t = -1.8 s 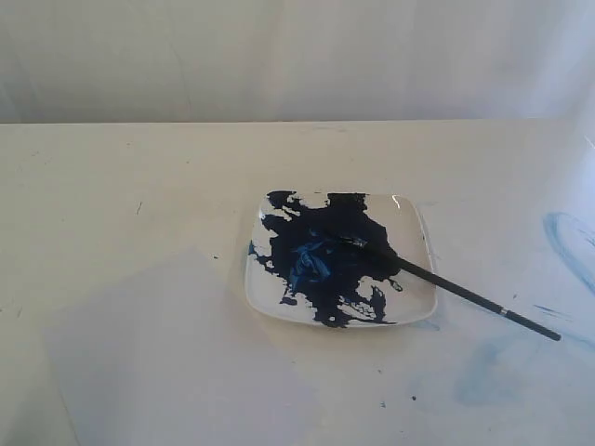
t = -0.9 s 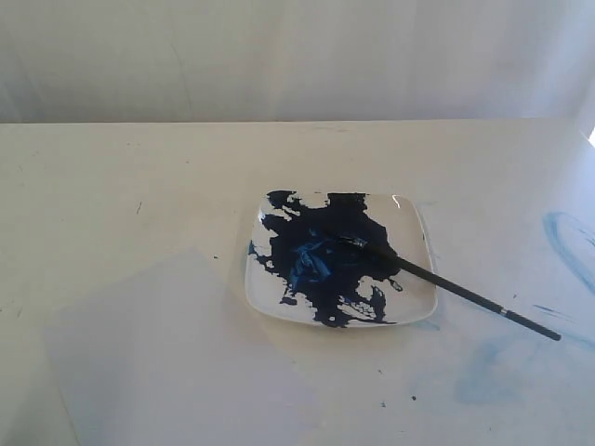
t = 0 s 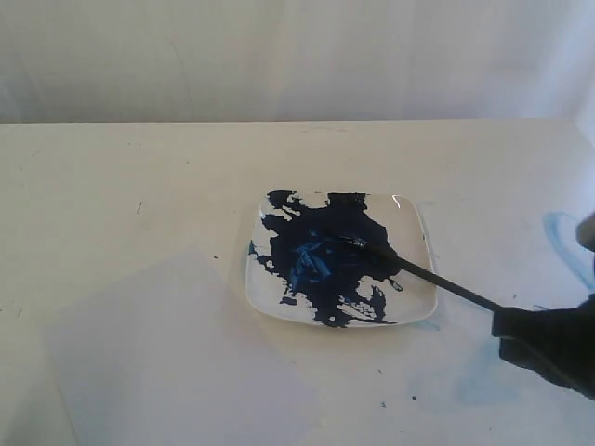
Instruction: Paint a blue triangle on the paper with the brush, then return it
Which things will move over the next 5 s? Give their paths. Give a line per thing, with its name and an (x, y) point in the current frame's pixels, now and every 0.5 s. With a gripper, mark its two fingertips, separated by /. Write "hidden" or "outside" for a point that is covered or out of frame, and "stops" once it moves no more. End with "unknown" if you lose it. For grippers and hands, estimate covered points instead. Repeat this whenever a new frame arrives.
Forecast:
black paintbrush: (443, 283) (443, 283) (441, 259) (439, 234) stops
robot's right gripper: (513, 351)/(513, 351) (493, 333)/(493, 333) (480, 294)/(480, 294) (469, 245)/(469, 245) (481, 224)/(481, 224) (472, 248)/(472, 248) (461, 220)/(471, 243) (455, 210)/(462, 248) (451, 217)/(459, 253) (439, 213)/(446, 249) (441, 224)/(445, 246)

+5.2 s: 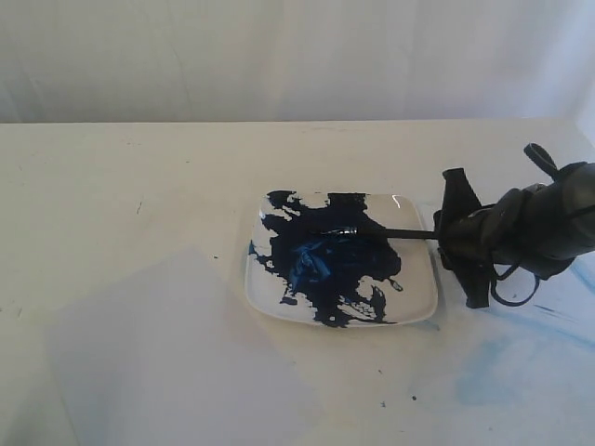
black paintbrush: (438, 235) (435, 238) (435, 224) (432, 142) (415, 96) (391, 97) (367, 99) (355, 94) (347, 99) (339, 102) (321, 104)
robot's left gripper: outside outside outside outside outside outside outside outside outside outside (81, 287)/(84, 288)
robot's right gripper: (440, 228)/(445, 250) (441, 233)/(443, 244) (443, 230)/(444, 239) (454, 112)/(458, 120) (359, 50)/(367, 50) (332, 85)/(340, 83) (332, 85)/(340, 83) (331, 75)/(339, 73) (317, 92)/(324, 87) (311, 96)/(318, 91) (284, 105)/(291, 97)

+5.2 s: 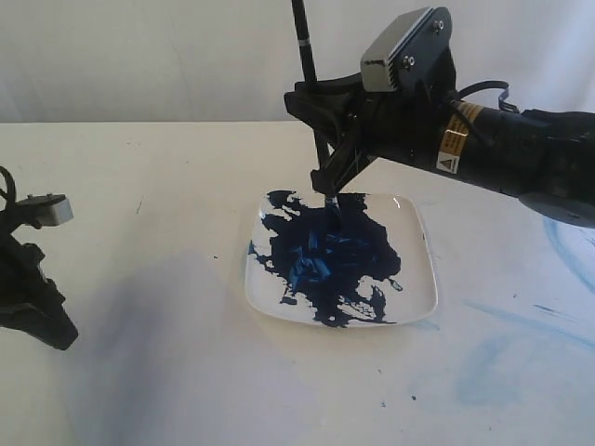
black paintbrush: (313, 105) (312, 112) (312, 112) (312, 112) (312, 112) (312, 112) (312, 112) (296, 118) (255, 131) (203, 147) (141, 161)
robot's left gripper: (85, 303)/(88, 304) (90, 310)/(93, 311) (94, 313)/(97, 314) (95, 313)/(97, 314) (94, 310)/(97, 311) (92, 283)/(95, 283) (87, 304)/(90, 304) (90, 311)/(93, 311) stops
robot's right gripper: (284, 99)/(291, 91) (282, 107)/(289, 100) (282, 108)/(289, 100) (282, 108)/(289, 100) (282, 108)/(289, 101) (282, 108)/(289, 101) (282, 108)/(289, 101) (282, 108)/(289, 101) (267, 106)/(274, 100) (167, 140)/(176, 133) (93, 152)/(104, 146)

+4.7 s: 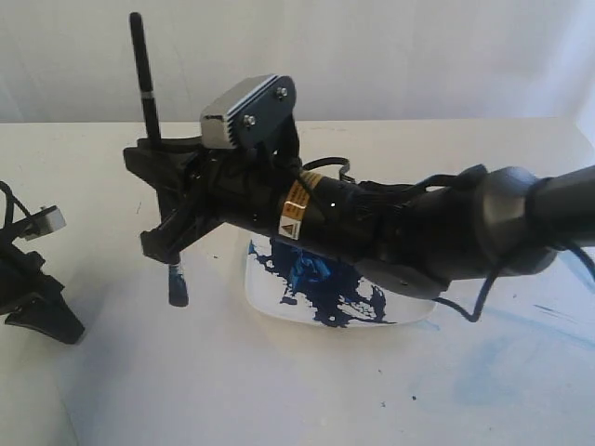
black paintbrush: (157, 161) (128, 162) (116, 166) (116, 177) (120, 195) (127, 201) (133, 205) (141, 211) (147, 208) (146, 182) (98, 179)
robot's right gripper: (115, 156)/(125, 149) (101, 136)/(112, 131) (92, 171)/(103, 165) (85, 165)/(96, 160) (89, 179)/(100, 174) (96, 191)/(107, 186) (102, 194)/(113, 188) (113, 206)/(124, 199) (121, 210)/(131, 203) (127, 181)/(137, 174) (56, 175)/(69, 169)

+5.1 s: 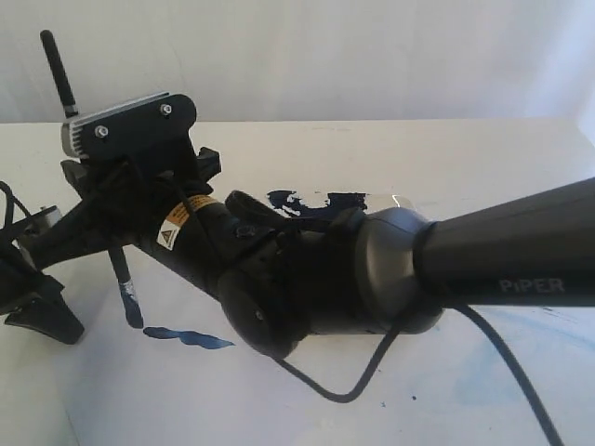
black paintbrush: (91, 179) (105, 191) (109, 200) (113, 207) (120, 213) (133, 217) (141, 225) (145, 232) (150, 235) (158, 234) (156, 185)
robot's right gripper: (60, 165)/(73, 159) (78, 173)/(91, 169) (81, 182)/(94, 177) (87, 188)/(100, 183) (92, 193)/(105, 189) (106, 198)/(118, 194) (112, 200)/(125, 196) (120, 213)/(133, 209) (139, 214)/(152, 210) (138, 210)/(150, 205) (94, 152)/(107, 145)

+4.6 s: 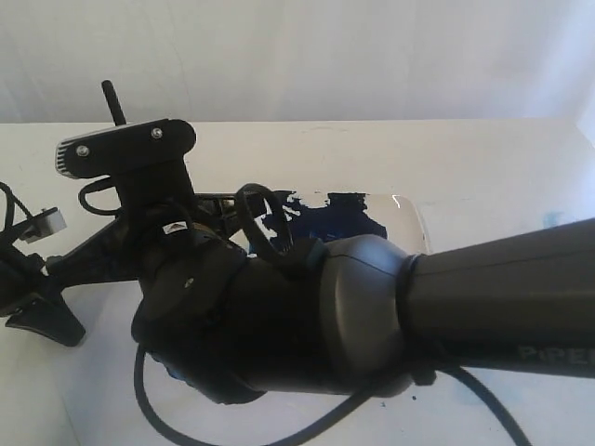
black paintbrush: (159, 234) (155, 173) (150, 108) (145, 53) (143, 46) (117, 41) (118, 118) (143, 150) (102, 228) (96, 272) (99, 271)
robot's right gripper: (138, 204)/(151, 200) (103, 146)/(116, 139) (131, 99)/(142, 92) (102, 37)/(114, 30) (112, 15)/(125, 11) outside (80, 113)/(84, 105) (104, 174)/(106, 164) (61, 256)/(62, 244) (56, 300)/(57, 288) (58, 300)/(58, 288)

